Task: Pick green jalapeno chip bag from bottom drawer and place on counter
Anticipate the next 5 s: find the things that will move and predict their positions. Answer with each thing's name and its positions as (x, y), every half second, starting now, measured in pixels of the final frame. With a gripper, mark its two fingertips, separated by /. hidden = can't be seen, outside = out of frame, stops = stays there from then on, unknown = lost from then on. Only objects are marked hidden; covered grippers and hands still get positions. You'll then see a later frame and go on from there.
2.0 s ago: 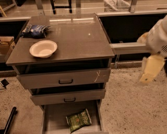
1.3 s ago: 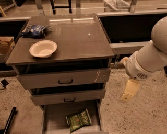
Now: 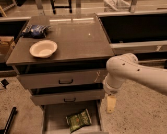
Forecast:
robot gripper: (109, 113)/(103, 83) (107, 118)/(96, 88) (107, 129)/(88, 101) (101, 124)/(85, 97) (91, 121)/(77, 97) (86, 123)/(72, 101) (86, 125)/(72, 105) (86, 124)/(77, 109) (86, 124)/(80, 110) (86, 125)/(81, 110) (87, 127)/(82, 110)

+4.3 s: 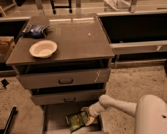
green jalapeno chip bag: (79, 121) (79, 121) (79, 121) (79, 121) (78, 121) (78, 121) (80, 120) (82, 117) (84, 111) (87, 101) (94, 86)
robot gripper: (86, 125)/(81, 110) (86, 126)/(82, 110) (87, 128)/(81, 109) (86, 128)/(80, 110) (83, 125)/(80, 116) (82, 122)/(80, 118) (82, 119)/(81, 116) (86, 117)/(84, 113) (88, 111)/(87, 105) (92, 100)/(91, 94) (99, 84)/(98, 78)

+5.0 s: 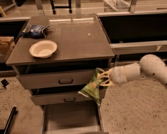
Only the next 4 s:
green jalapeno chip bag: (94, 86) (95, 81) (93, 77) (89, 58) (87, 42) (82, 43) stops
robot gripper: (99, 84)/(98, 78) (100, 80)/(99, 74) (98, 76)/(97, 69) (94, 57)/(93, 50) (93, 39)/(92, 33) (86, 39)/(86, 34) (84, 40)/(85, 35) (81, 45)/(86, 29) (83, 52)/(91, 21)

